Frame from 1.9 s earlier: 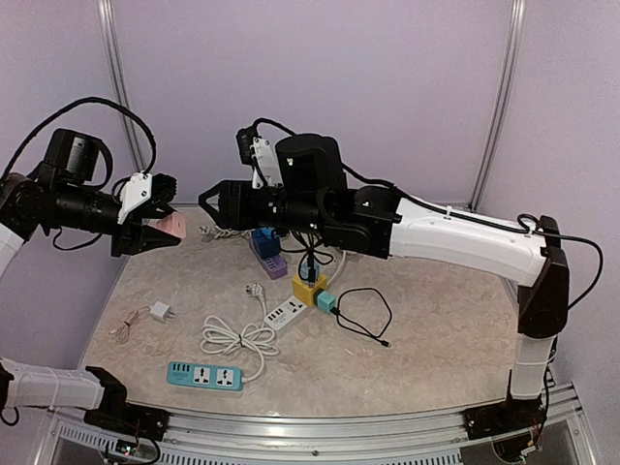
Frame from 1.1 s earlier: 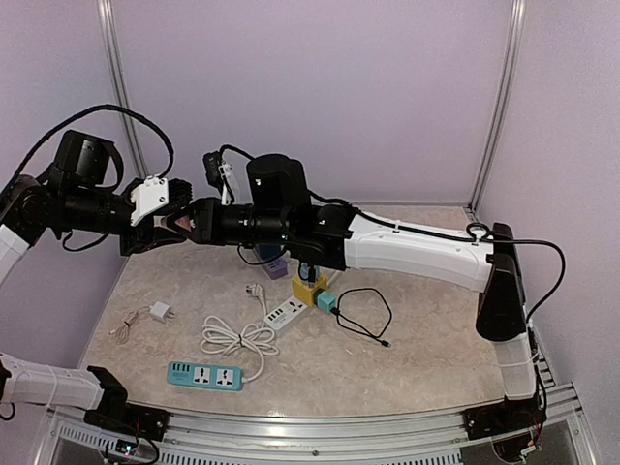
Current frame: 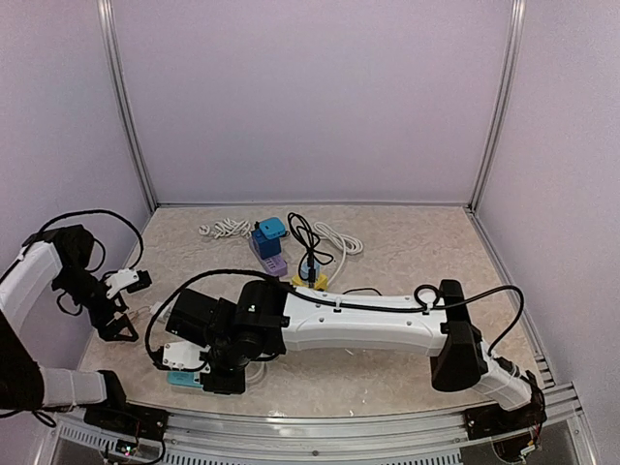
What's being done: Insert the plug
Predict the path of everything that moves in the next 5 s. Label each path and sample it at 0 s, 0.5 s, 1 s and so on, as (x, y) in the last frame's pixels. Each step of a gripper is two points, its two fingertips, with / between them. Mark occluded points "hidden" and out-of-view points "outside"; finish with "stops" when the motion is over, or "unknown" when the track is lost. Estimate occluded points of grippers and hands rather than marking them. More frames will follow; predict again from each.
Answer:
teal power strip: (204, 376) (204, 377) (204, 378) (207, 379) (205, 378) (227, 381) (249, 385) (256, 388) (258, 392) stops
bundled white power cord: (240, 337) (240, 337) (240, 337) (240, 337) (240, 337) (252, 340) (264, 344) (267, 346) stops
robot's left gripper: (125, 310)/(136, 338) (140, 329)/(148, 354) (142, 331)/(150, 356) (145, 331)/(153, 357) (144, 326)/(153, 352) (143, 323)/(152, 349) (144, 321)/(152, 347) (143, 314)/(152, 340) (142, 305)/(154, 331) (137, 302)/(150, 326) (147, 288)/(139, 322)
robot's right gripper: (213, 380)/(213, 369) (217, 383)/(217, 371) (221, 383)/(221, 372) (224, 382)/(225, 371) (228, 386)/(228, 375) (272, 389)/(272, 378) (283, 396)/(282, 384) (283, 396)/(282, 382) (289, 409)/(287, 365) (264, 395)/(267, 344) (249, 387)/(254, 331)

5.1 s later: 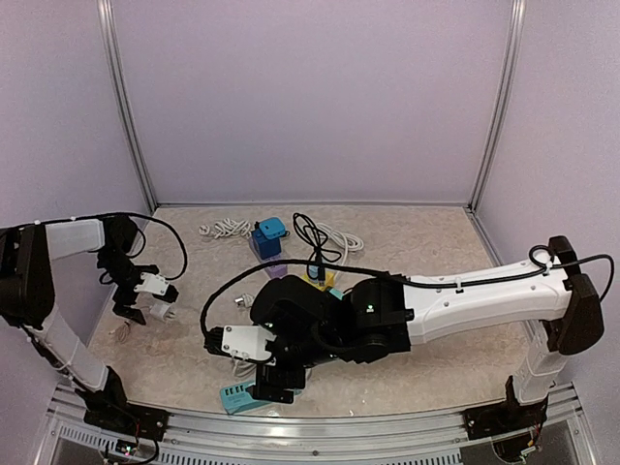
white charger with thin cable: (161, 312) (164, 295) (167, 278) (169, 261) (173, 264) (175, 264) (180, 260) (186, 247) (183, 239) (181, 228) (181, 226)
robot's left gripper: (156, 293)/(143, 323) (167, 298)/(155, 320) (168, 305)/(163, 317) (170, 262)/(170, 280) (177, 256)/(176, 277) (173, 254)/(172, 275) (181, 246)/(181, 267) (161, 218)/(168, 269) (116, 193)/(121, 262) (168, 211)/(160, 243) (176, 214)/(170, 237)
robot's right gripper: (249, 389)/(254, 334) (249, 393)/(255, 340) (250, 389)/(257, 337) (253, 253)/(280, 241) (187, 262)/(211, 260) (178, 264)/(200, 265) (178, 257)/(184, 259) (185, 263)/(191, 260) (182, 245)/(186, 233) (178, 237)/(182, 223) (178, 238)/(181, 224)

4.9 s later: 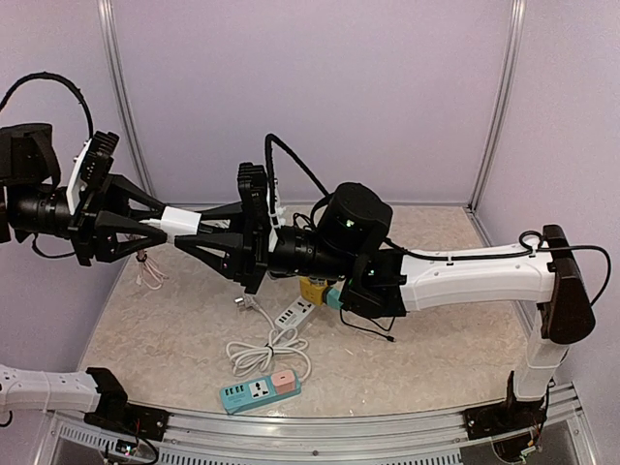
white charger with thin cable: (180, 224) (185, 235) (199, 278) (229, 364) (250, 383) (260, 382) (260, 382) (255, 386) stops
robot's left gripper: (173, 213)/(167, 235) (178, 220)/(175, 232) (189, 264)/(189, 276) (223, 355)/(222, 365) (246, 381)/(245, 391) (256, 372)/(257, 382) (254, 373)/(256, 384) (252, 376)/(253, 386) (246, 371)/(247, 381) (254, 378)/(256, 388) (249, 380)/(250, 391)
robot's right gripper: (178, 238)/(181, 224) (177, 239)/(181, 223) (235, 262)/(265, 213) (326, 288)/(361, 255) (368, 282)/(402, 255) (370, 286)/(404, 261) (369, 285)/(402, 259) (366, 287)/(401, 261) (353, 295)/(389, 266) (361, 286)/(396, 259) (371, 285)/(405, 259)

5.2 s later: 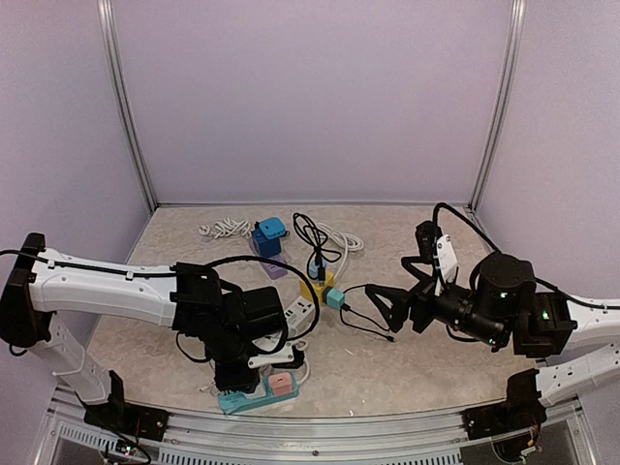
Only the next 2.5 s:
robot's left gripper: (249, 380)/(250, 391) (250, 380)/(251, 390) (251, 381)/(252, 391) (244, 360)/(238, 403) (240, 260)/(236, 303) (104, 227)/(135, 237)
robot's right gripper: (367, 289)/(402, 262) (367, 289)/(402, 262) (371, 285)/(406, 258) (371, 285)/(407, 258) (379, 252)/(419, 240) (455, 237)/(488, 247)

